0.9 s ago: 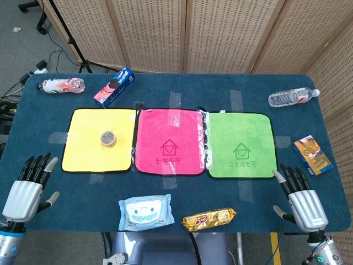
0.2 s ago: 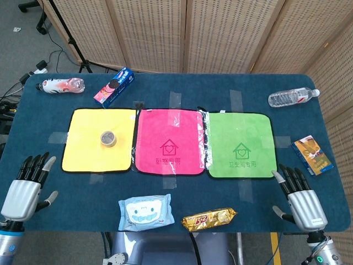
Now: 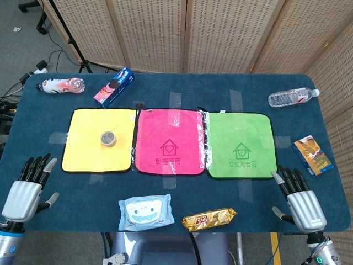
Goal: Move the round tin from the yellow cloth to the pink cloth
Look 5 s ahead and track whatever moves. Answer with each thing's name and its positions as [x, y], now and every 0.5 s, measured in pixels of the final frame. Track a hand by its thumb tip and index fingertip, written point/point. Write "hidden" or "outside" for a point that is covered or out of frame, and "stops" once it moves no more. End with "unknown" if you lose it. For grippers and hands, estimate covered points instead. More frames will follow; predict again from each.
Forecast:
small round tin: [108, 139] [108, 139] [108, 139] [108, 139] [108, 139] [108, 139] [108, 139] [108, 139] [109, 139] [116, 140] [124, 142]
left robot hand: [57, 194]/[56, 159] [63, 197]/[61, 161] [72, 195]/[66, 157] [82, 168]/[74, 138] [96, 150]/[87, 126] [97, 146]/[88, 125] [101, 148]/[92, 127] [108, 148]/[99, 128] [113, 149]/[104, 128] [119, 150]/[111, 128] [127, 152]/[120, 129]
right robot hand: [274, 208]/[272, 172] [274, 208]/[273, 172] [274, 208]/[273, 172] [274, 205]/[273, 170] [277, 202]/[276, 167] [279, 202]/[279, 167] [278, 201]/[278, 166] [278, 201]/[277, 167] [277, 202]/[276, 168] [275, 203]/[274, 168] [275, 203]/[273, 169]

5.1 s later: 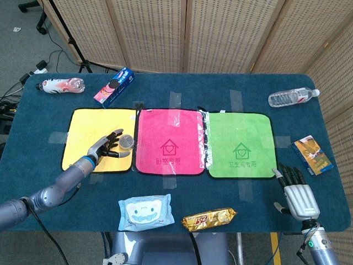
small round tin: [126, 142] [131, 144] [138, 146] [142, 148] [145, 148] [148, 149] [153, 150] [158, 152] [161, 153] stops
left robot hand: [129, 153]/[122, 130] [135, 154]/[127, 131] [142, 155]/[136, 131] [147, 156]/[141, 132] [151, 156]/[144, 133] [153, 155]/[147, 133] [155, 152]/[150, 132] [160, 153]/[156, 132] [156, 148]/[148, 123] [127, 144]/[123, 110] [97, 165]/[97, 129]

